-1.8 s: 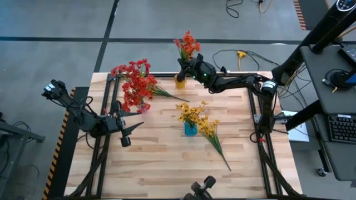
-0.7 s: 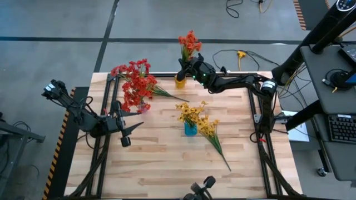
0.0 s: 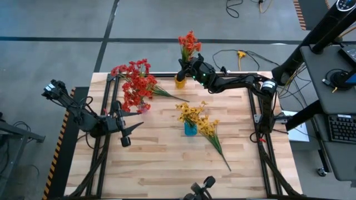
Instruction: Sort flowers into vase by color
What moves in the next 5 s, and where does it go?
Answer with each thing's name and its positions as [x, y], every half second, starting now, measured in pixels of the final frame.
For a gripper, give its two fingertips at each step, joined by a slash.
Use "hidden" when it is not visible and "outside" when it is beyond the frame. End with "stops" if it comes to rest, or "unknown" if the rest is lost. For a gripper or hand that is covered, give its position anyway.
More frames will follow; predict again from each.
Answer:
orange flower bunch: [187, 49] [188, 49] [188, 47] [185, 49] [181, 51] [179, 51] [178, 53] [175, 59] [173, 62] stops
robot's right gripper: [179, 60]/[179, 60] [179, 59]/[179, 59] [178, 57]/[178, 57] [175, 61]/[175, 61] [175, 61]/[175, 61] [174, 61]/[174, 60] [173, 62]/[173, 62] [173, 64]/[175, 62] [175, 68]/[179, 64] [178, 70]/[182, 65] [185, 72]/[189, 67]

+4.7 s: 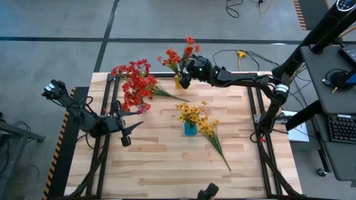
yellow flower bunch: [211, 135] [211, 135] [211, 135] [211, 135] [211, 135] [211, 135] [211, 135] [212, 135] [216, 135] [215, 138] [211, 155]
robot's left gripper: [141, 114]/[143, 121] [141, 113]/[143, 121] [142, 112]/[145, 119] [145, 118]/[147, 126] [151, 129]/[153, 137] [154, 139]/[155, 147] [154, 137]/[157, 145] [154, 137]/[157, 145] [152, 133]/[155, 140] [155, 138]/[157, 146] [158, 146]/[159, 154]
robot's right gripper: [179, 71]/[184, 66] [191, 75]/[195, 69] [220, 98]/[225, 94] [225, 125]/[229, 119] [218, 139]/[223, 133] [216, 142]/[223, 136] [213, 144]/[218, 139] [214, 143]/[216, 141] [219, 142]/[220, 141] [219, 139]/[220, 138] [209, 161]/[209, 160]

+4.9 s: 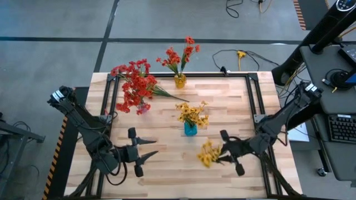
yellow flower bunch: [212, 154] [205, 155] [197, 129] [194, 125] [192, 125] [190, 126] [187, 129] [185, 133] [179, 137] [179, 137] [181, 133]
robot's left gripper: [157, 142]/[158, 150] [158, 146]/[159, 154] [158, 145]/[158, 153] [158, 145]/[158, 153] [158, 145]/[158, 153] [158, 145]/[158, 153] [159, 142]/[160, 150] [172, 132]/[175, 141] [179, 131]/[183, 141] [180, 130]/[182, 137] [181, 131]/[182, 134]
robot's right gripper: [212, 159]/[212, 159] [197, 152]/[197, 151] [191, 128]/[191, 127] [190, 124]/[190, 123] [189, 125]/[189, 124] [188, 127]/[188, 126] [188, 127]/[188, 126] [187, 131]/[188, 125] [187, 134]/[189, 126] [190, 144]/[192, 135] [202, 153]/[201, 145]

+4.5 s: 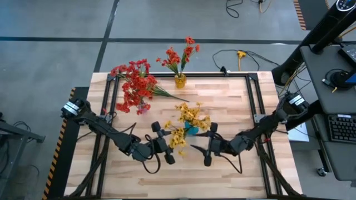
yellow flower bunch: [179, 137] [181, 133] [182, 129] [184, 126] stops
robot's left gripper: [180, 130]/[182, 137] [181, 131]/[182, 134] [183, 130]/[183, 131] [186, 125]/[186, 126] [185, 124]/[186, 125] [185, 123]/[185, 125] [184, 123]/[185, 125] [183, 123]/[185, 126] [179, 124]/[183, 133] [175, 133]/[177, 142] [162, 141]/[163, 151]
robot's right gripper: [190, 144]/[192, 135] [202, 153]/[201, 145] [208, 125]/[211, 120] [202, 115]/[203, 112] [196, 118]/[197, 117] [195, 120]/[196, 118] [195, 120]/[196, 118] [195, 120]/[196, 118] [195, 120]/[196, 118] [197, 119]/[198, 118] [205, 117]/[206, 116]

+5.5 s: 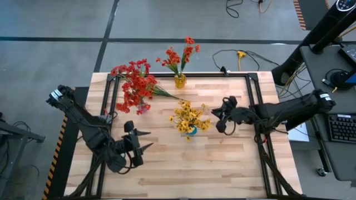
orange flower bunch: [156, 89] [156, 89] [156, 89] [156, 89] [156, 89] [156, 90] [156, 90] [161, 91] [174, 94] [187, 98] [192, 99]
robot's left gripper: [151, 134]/[153, 143] [148, 126]/[151, 135] [145, 123]/[147, 131] stops
robot's right gripper: [211, 112]/[212, 111] [207, 93]/[207, 92] [192, 96]/[192, 95] [187, 97]/[188, 96] [185, 103]/[187, 99] [186, 105]/[188, 100] [188, 105]/[189, 102] [190, 103]/[190, 103] [206, 107]/[206, 107] [222, 111]/[222, 111] [214, 108]/[217, 104]

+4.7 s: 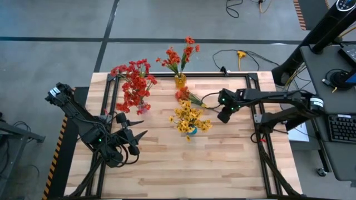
orange flower bunch: [192, 99] [192, 99] [192, 99] [196, 98] [202, 94] [208, 79] [215, 66] [231, 80] [238, 110] [225, 138] [194, 150]
robot's left gripper: [144, 122]/[147, 130] [144, 122]/[147, 130] [144, 120]/[147, 128] [143, 119]/[148, 127] [144, 119]/[149, 128] [146, 121]/[150, 129] [148, 123]/[152, 131] [160, 147]/[160, 156] [166, 156]/[164, 165] [167, 151]/[165, 160] [174, 139]/[174, 150]
robot's right gripper: [224, 112]/[225, 111] [205, 106]/[207, 101] [201, 107]/[204, 102] [204, 106]/[205, 105] [210, 100]/[210, 100] [216, 90]/[216, 90] [222, 81]/[222, 81] [228, 96]/[228, 96] [227, 117]/[227, 117] [223, 141]/[223, 140] [203, 146]/[203, 145]

